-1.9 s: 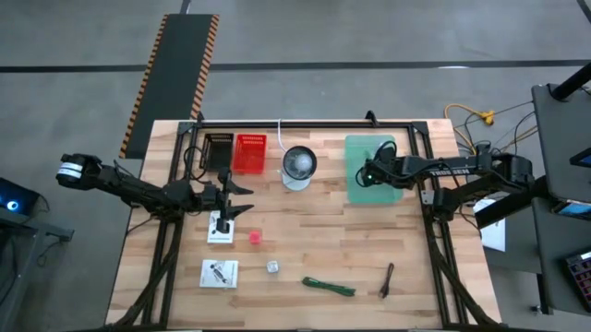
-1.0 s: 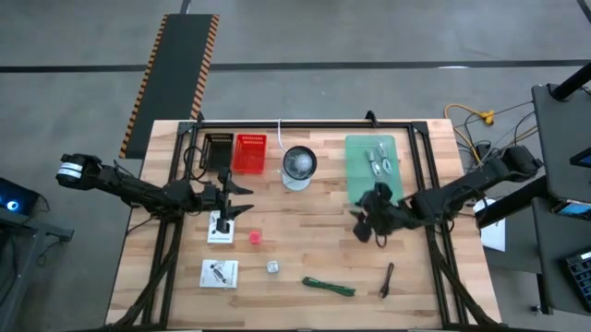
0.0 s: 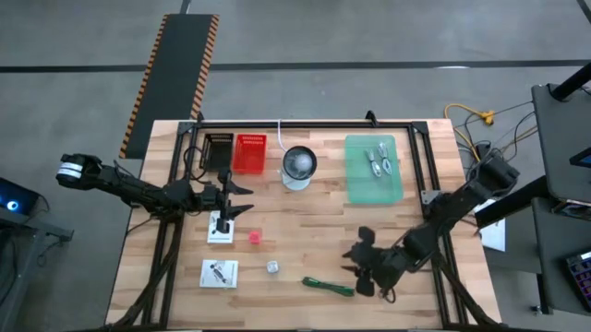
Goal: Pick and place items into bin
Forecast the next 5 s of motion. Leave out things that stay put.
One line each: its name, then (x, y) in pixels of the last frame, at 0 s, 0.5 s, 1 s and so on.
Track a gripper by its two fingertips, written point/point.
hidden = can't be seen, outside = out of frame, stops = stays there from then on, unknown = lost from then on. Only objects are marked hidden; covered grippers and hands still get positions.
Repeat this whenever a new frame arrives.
green bundled cable: (329, 287) (329, 287) (329, 287) (329, 287) (329, 287) (330, 288) (330, 288) (330, 287) (328, 282) (341, 257) (355, 238)
robot's right gripper: (341, 267)/(342, 258) (330, 284)/(329, 275) (331, 280)/(330, 266) (333, 285)/(332, 271) (341, 295)/(339, 281) (350, 294)/(349, 280) (349, 289)/(348, 282) (349, 286)/(349, 285) (346, 281)/(346, 280) (359, 260)/(359, 260) (371, 244)/(371, 244)

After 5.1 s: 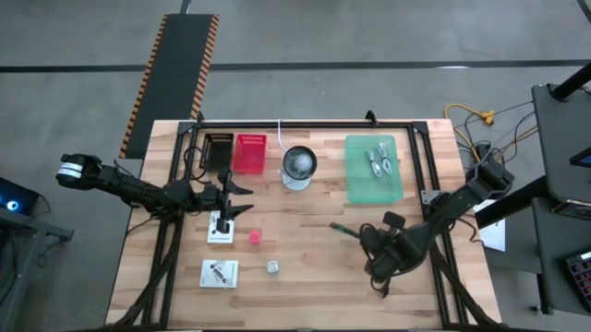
green bundled cable: (356, 235) (356, 219) (364, 194) (373, 170) (373, 166) (373, 162) (371, 159) (364, 161) stops
robot's right gripper: (374, 241)/(374, 241) (373, 223)/(373, 223) (375, 199)/(375, 198) (385, 186)/(385, 186) (388, 178)/(388, 178) (382, 170)/(383, 169) (378, 174)/(379, 174) (371, 174)/(372, 173) (368, 173)/(372, 171) (356, 175)/(362, 171) (347, 218)/(349, 212)

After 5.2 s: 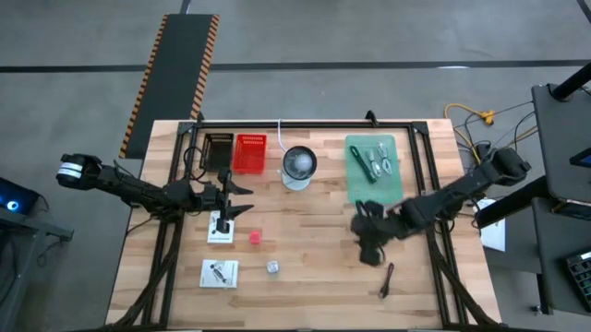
black bundled cable: (387, 280) (387, 280) (387, 280) hidden hidden (377, 278) (374, 273) (368, 263) (364, 244) (365, 222) (366, 207)
robot's right gripper: (354, 241)/(355, 234) (385, 283)/(382, 276) (387, 287)/(385, 282) (387, 287)/(385, 282) (387, 286)/(386, 285) (377, 281)/(377, 281) (370, 273)/(370, 273) (362, 263)/(362, 262) (355, 243)/(355, 243) (358, 223)/(358, 223) (363, 203)/(363, 203)

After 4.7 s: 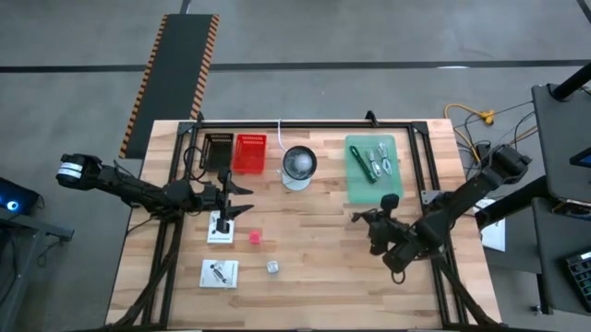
black bundled cable: (368, 214) (366, 203) (367, 195) (368, 180) (367, 173) (365, 181) (365, 187) stops
robot's right gripper: (361, 214)/(361, 214) (359, 202)/(359, 202) (361, 194)/(361, 194) (363, 178)/(363, 178) (365, 168)/(365, 168) (364, 170)/(366, 166) (343, 217)/(342, 211) (350, 231)/(349, 229) (362, 210)/(362, 209) (366, 197)/(366, 197) (368, 199)/(368, 199)

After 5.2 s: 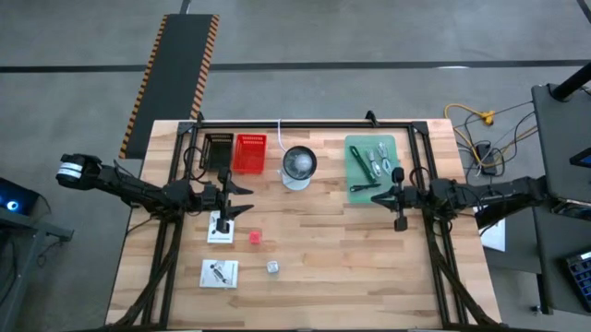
robot's left gripper: (254, 192)/(254, 204) (254, 192)/(254, 204) (255, 194)/(255, 205) (259, 199)/(258, 210) (276, 216)/(274, 228) (282, 237)/(279, 247) (273, 239)/(272, 249) (262, 233)/(261, 243) (258, 229)/(256, 246) (255, 229)/(254, 247) (257, 226)/(256, 243)

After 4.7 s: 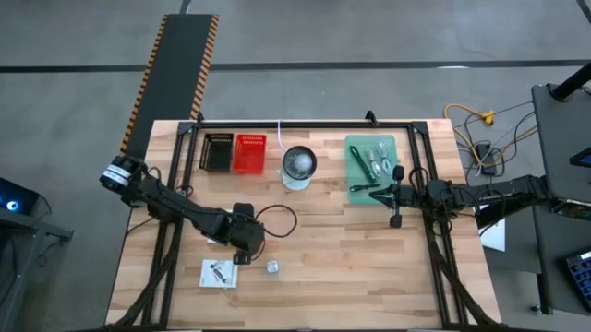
robot's left gripper: (256, 228)/(255, 245) (257, 227)/(257, 242) (260, 234)/(259, 242) (258, 230)/(257, 245) (258, 233)/(257, 241) (255, 225)/(256, 233) (248, 193)/(250, 201) (232, 168)/(237, 174) (212, 154)/(219, 157) (210, 142)/(217, 144) (210, 144)/(218, 148)

